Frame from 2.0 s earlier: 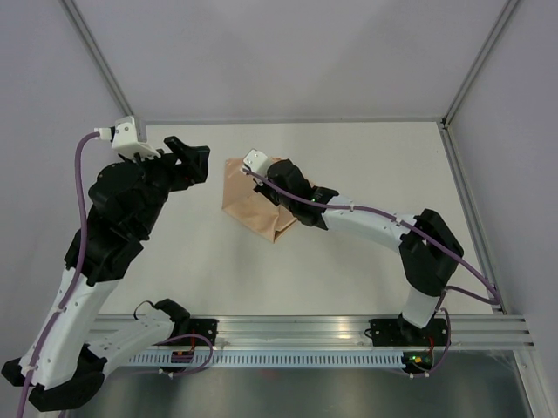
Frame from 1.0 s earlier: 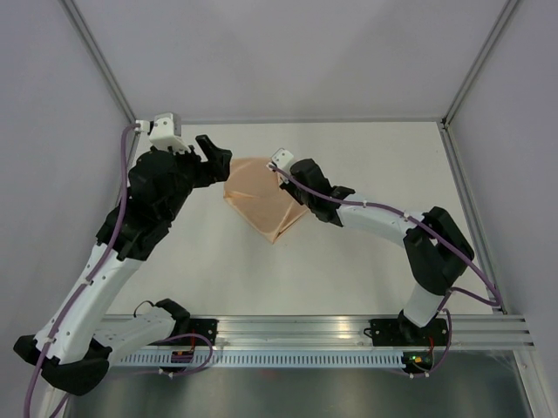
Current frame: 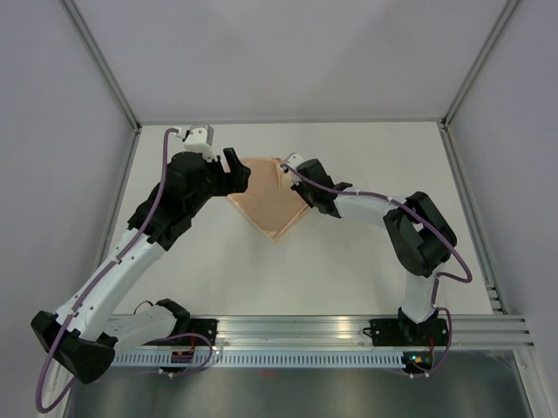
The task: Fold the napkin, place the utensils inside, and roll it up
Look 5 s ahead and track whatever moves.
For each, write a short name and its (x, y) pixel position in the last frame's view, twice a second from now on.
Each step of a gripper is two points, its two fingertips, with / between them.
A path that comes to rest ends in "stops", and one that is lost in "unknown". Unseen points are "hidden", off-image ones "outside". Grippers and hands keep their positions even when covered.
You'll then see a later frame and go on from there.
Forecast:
robot's left gripper: (223, 171)/(249, 170) (232, 178)/(257, 177) (245, 188)/(268, 190) (269, 201)/(290, 209) (298, 208)/(315, 220) (293, 211)/(304, 221) (298, 212)/(306, 221) (301, 212)/(306, 218) (299, 209)/(304, 215) stops
robot's right gripper: (312, 191)/(312, 191) (314, 192)/(315, 191) (318, 188)/(324, 184) (328, 174)/(333, 171) (354, 162)/(359, 161) (361, 162)/(365, 161) (361, 162)/(364, 161) (362, 162)/(365, 161) (362, 163)/(364, 163) stops

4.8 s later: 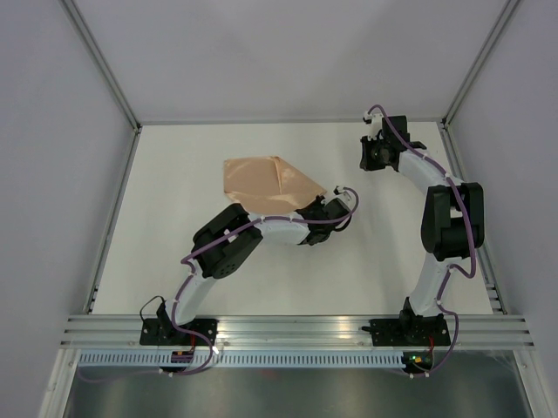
peach cloth napkin: (270, 192) (270, 192) (274, 204) (275, 217) stops
robot's left gripper: (302, 212)/(302, 212) (303, 213)/(303, 213) (304, 227)/(304, 227) (293, 249)/(293, 249) (291, 248)/(295, 253) (289, 235)/(298, 246) (252, 198)/(268, 203) (230, 198)/(247, 198) stops
robot's right gripper: (362, 165)/(364, 165) (363, 169)/(364, 169) (361, 176)/(362, 175) (357, 186)/(358, 185) (348, 198)/(350, 196) (347, 197)/(348, 196) (315, 234)/(317, 227) (303, 257)/(301, 243) (293, 258)/(290, 245) (286, 250)/(284, 241) (282, 245)/(282, 245)

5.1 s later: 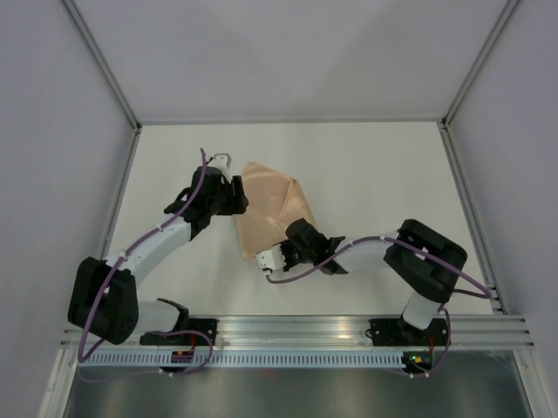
peach cloth napkin: (273, 212) (274, 215) (275, 217) (276, 218) (276, 218) (279, 217) (282, 217) (286, 217) stops
robot's left gripper: (231, 202)/(247, 202) (230, 205)/(246, 206) (227, 204)/(243, 206) (229, 202)/(248, 209) (249, 211)/(266, 224) (276, 232)/(288, 251) (284, 237)/(295, 257) (288, 240)/(296, 259) (293, 242)/(298, 256) (300, 249)/(300, 251) (302, 248)/(302, 249)
robot's right gripper: (282, 245)/(282, 245) (285, 247)/(285, 247) (287, 248)/(287, 248) (287, 249)/(287, 249) (288, 249)/(288, 249) (289, 252)/(289, 252) (291, 253)/(291, 253) (295, 254)/(295, 254) (300, 254)/(300, 254) (303, 253)/(303, 252) (305, 244)/(305, 237)

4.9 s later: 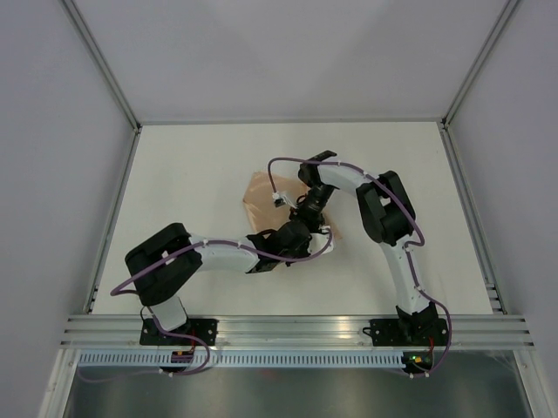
peach cloth napkin: (289, 216) (292, 220) (295, 221) (297, 222) (298, 222) (299, 221) (300, 220) (295, 223) (297, 222) stops
robot's left gripper: (301, 247)/(301, 249) (306, 251)/(306, 251) (306, 253)/(306, 253) (306, 251)/(306, 251) (306, 251)/(306, 251) (306, 253)/(306, 253) (305, 254)/(305, 254) (304, 254)/(304, 254) (296, 243)/(299, 244) (269, 206)/(276, 208) (247, 190)/(259, 194)
robot's right gripper: (306, 249)/(306, 243) (311, 225)/(314, 217) (355, 193)/(361, 186) (346, 225)/(350, 210) (321, 248)/(321, 229) (314, 263)/(311, 246) (310, 257)/(307, 245) (307, 253)/(307, 252) (307, 254)/(307, 253) (311, 254)/(311, 253) (312, 248)/(311, 247)

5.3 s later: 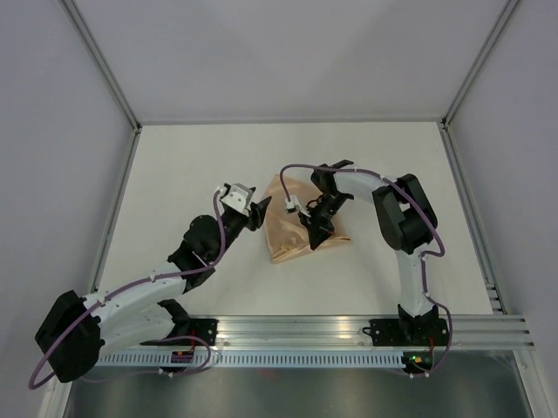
peach cloth napkin: (302, 221) (303, 220) (304, 219) (310, 218) (316, 217) (317, 217) (316, 222) (315, 226) (311, 229) (309, 233) (307, 235)
robot's left gripper: (257, 188)/(271, 196) (304, 220)/(312, 234) (310, 243)/(314, 258) (311, 245)/(314, 258) (313, 247)/(314, 252) (315, 249)/(315, 252) (317, 254)/(318, 257) (317, 255)/(317, 257) (314, 255)/(314, 256) (314, 262)/(315, 263) (314, 263)/(315, 263)
robot's right gripper: (312, 247)/(312, 247) (314, 250)/(314, 250) (314, 250)/(314, 249) (314, 250)/(314, 249) (316, 249)/(316, 248) (319, 248)/(318, 243) (335, 211)/(337, 202) (375, 194)/(381, 185) (357, 233)/(361, 218) (328, 262)/(328, 245) (322, 271)/(320, 255)

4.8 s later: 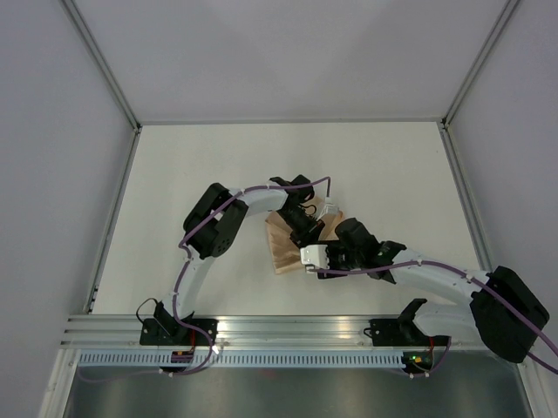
peach cloth napkin: (308, 235) (307, 236) (308, 234) (309, 235) (310, 232) (315, 231) (316, 229) (318, 229) (319, 230) stops
robot's left gripper: (314, 262)/(314, 263) (314, 263)/(315, 264) (312, 260)/(314, 261) (299, 234)/(303, 235) (278, 202)/(284, 204) (285, 206)/(293, 213) (309, 241)/(314, 253) (318, 251)/(321, 265) (318, 256)/(320, 263) (323, 258)/(323, 262) (323, 260)/(324, 263)
robot's right gripper: (323, 267)/(321, 251) (318, 266)/(317, 256) (317, 262)/(317, 260) (318, 263)/(318, 263) (320, 261)/(320, 261) (322, 260)/(322, 260) (323, 260)/(323, 260) (324, 260)/(324, 260) (324, 260)/(324, 260) (327, 260)/(327, 260) (336, 219)/(337, 214)

